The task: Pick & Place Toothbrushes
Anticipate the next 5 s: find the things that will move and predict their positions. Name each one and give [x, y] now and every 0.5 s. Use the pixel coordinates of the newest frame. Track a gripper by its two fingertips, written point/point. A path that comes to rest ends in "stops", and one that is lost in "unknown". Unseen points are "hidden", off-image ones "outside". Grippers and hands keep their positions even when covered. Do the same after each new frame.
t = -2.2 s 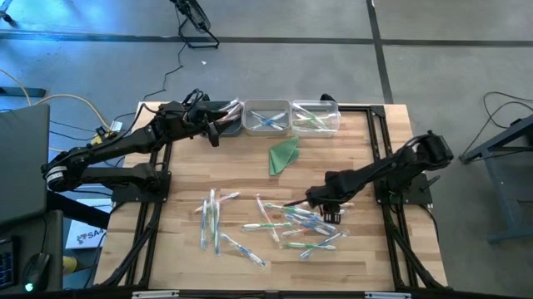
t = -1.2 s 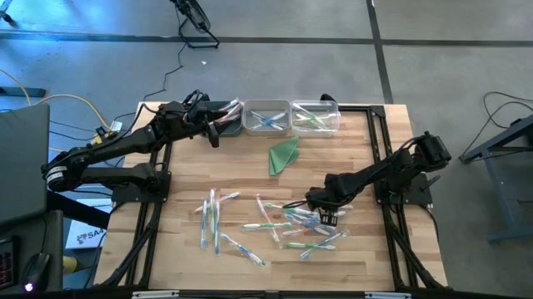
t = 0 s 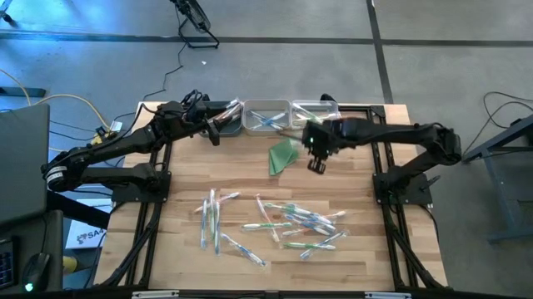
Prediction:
wrapped pink toothbrush: [306, 148] [290, 113] [285, 97] [279, 92] [279, 90] [278, 93] [277, 94] stops
robot's left gripper: [227, 109]/[232, 117] [230, 111]/[236, 119] [249, 99]/[253, 108] [260, 84]/[263, 92] [271, 82]/[273, 91] [274, 82]/[276, 91] [276, 85]/[277, 92] [276, 88]/[276, 89] stops
robot's right gripper: [314, 153]/[314, 153] [293, 116]/[293, 116] [286, 98]/[286, 98] [278, 93]/[278, 92] [279, 90]/[279, 90] [277, 93]/[278, 93] [276, 96]/[276, 96] [276, 97]/[276, 97] [276, 98]/[276, 96] [276, 100]/[280, 90] [300, 93]/[308, 81]

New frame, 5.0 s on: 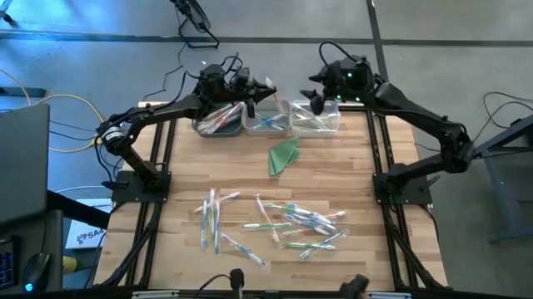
wrapped pink toothbrush: [276, 96] [269, 91] [260, 89] [242, 98] [228, 109] [222, 114] stops
robot's left gripper: [276, 90]/[276, 90] [269, 84]/[269, 85] [260, 81]/[260, 82] [244, 89]/[244, 89] [228, 101]/[228, 101] [222, 108]/[222, 108] [223, 111]/[223, 112] [223, 112]/[224, 112] [221, 108]/[226, 113] [229, 97]/[231, 99] [225, 110]/[226, 110]
robot's right gripper: [300, 93]/[308, 81] [314, 81]/[324, 71] [323, 80]/[334, 72] [328, 77]/[339, 68] [328, 77]/[339, 69] [328, 77]/[339, 69] [328, 77]/[339, 69] [328, 77]/[339, 69] [328, 78]/[339, 69] [318, 86]/[326, 76] [316, 84]/[323, 74]

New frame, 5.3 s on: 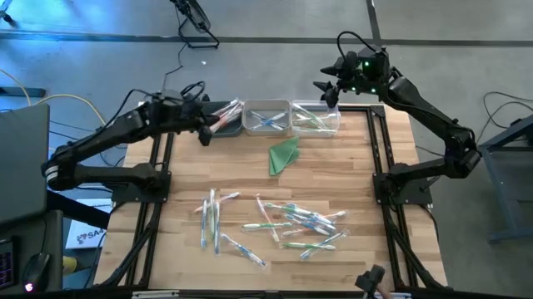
robot's left gripper: [220, 118]/[220, 118] [211, 145]/[211, 145] [213, 161]/[213, 161] [220, 181]/[220, 181] [214, 197]/[214, 197] [207, 203]/[207, 203] [208, 204]/[208, 204] [205, 210]/[211, 211] [199, 218]/[205, 218] stops
robot's right gripper: [314, 83]/[320, 72] [308, 90]/[313, 80] [303, 98]/[308, 87] stops

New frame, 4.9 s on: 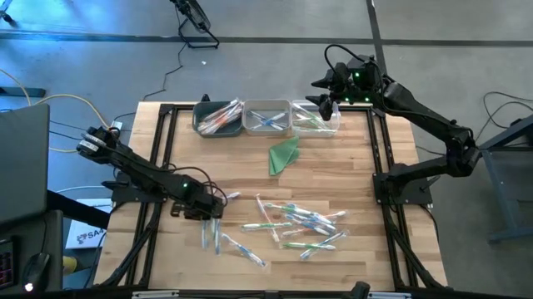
wrapped blue toothbrush: [204, 224] [202, 223] [200, 226] [202, 219] [204, 200] [206, 178] [208, 157] [214, 144] [221, 130] [231, 126] [239, 120]
robot's left gripper: [200, 220]/[206, 220] [202, 220]/[204, 220] [200, 225]/[200, 225] [202, 216]/[202, 217] [214, 187]/[214, 187] [214, 169]/[215, 169] [211, 154]/[211, 154] [212, 141]/[212, 141] [221, 127]/[222, 128] [232, 121]/[233, 122] [240, 118]/[240, 119]
robot's right gripper: [306, 98]/[311, 86] [306, 97]/[312, 85] [307, 96]/[313, 84] [307, 96]/[313, 84] [306, 95]/[312, 84] [305, 92]/[312, 81] [304, 85]/[310, 74] [306, 68]/[316, 56] [312, 60]/[321, 49] [311, 61]/[320, 52] [325, 53]/[333, 48]

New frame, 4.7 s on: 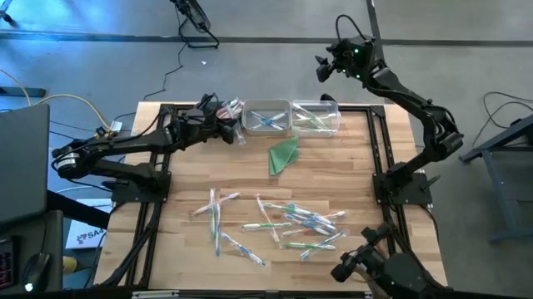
wrapped blue toothbrush: [235, 124] [242, 117] [249, 108] [258, 103] [263, 104] [263, 107] [262, 113] [266, 115] [269, 117] stops
robot's left gripper: [236, 119]/[236, 120] [241, 115]/[242, 115] [248, 105]/[249, 106] [260, 98]/[260, 98] [265, 99]/[265, 99] [265, 100]/[265, 101] [261, 111]/[262, 111] [261, 109]/[265, 114] [264, 106]/[269, 111] [267, 111]/[267, 111] [241, 117]/[241, 117]
robot's right gripper: [316, 58]/[326, 50] [330, 51]/[336, 47] [340, 47]/[342, 46] [342, 47]/[342, 47] [339, 50]/[340, 50] [334, 56]/[334, 55] [334, 55]/[334, 55] [334, 55]/[334, 55] [334, 55]/[334, 55] [329, 57]/[330, 57] [322, 61]/[323, 61]

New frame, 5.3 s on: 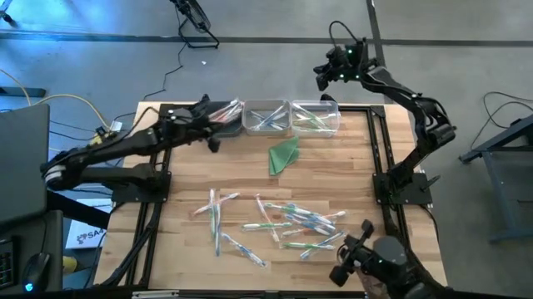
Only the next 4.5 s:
robot's left gripper: [224, 124]/[224, 124] [211, 129]/[211, 129] stops
robot's right gripper: [315, 70]/[315, 69] [296, 93]/[297, 92] [290, 126]/[290, 125] [283, 150]/[283, 149] [282, 164]/[282, 163] [282, 160]/[282, 159] [277, 155]/[277, 154] [277, 166]/[277, 166] [277, 169]/[277, 168] [276, 177]/[278, 170]

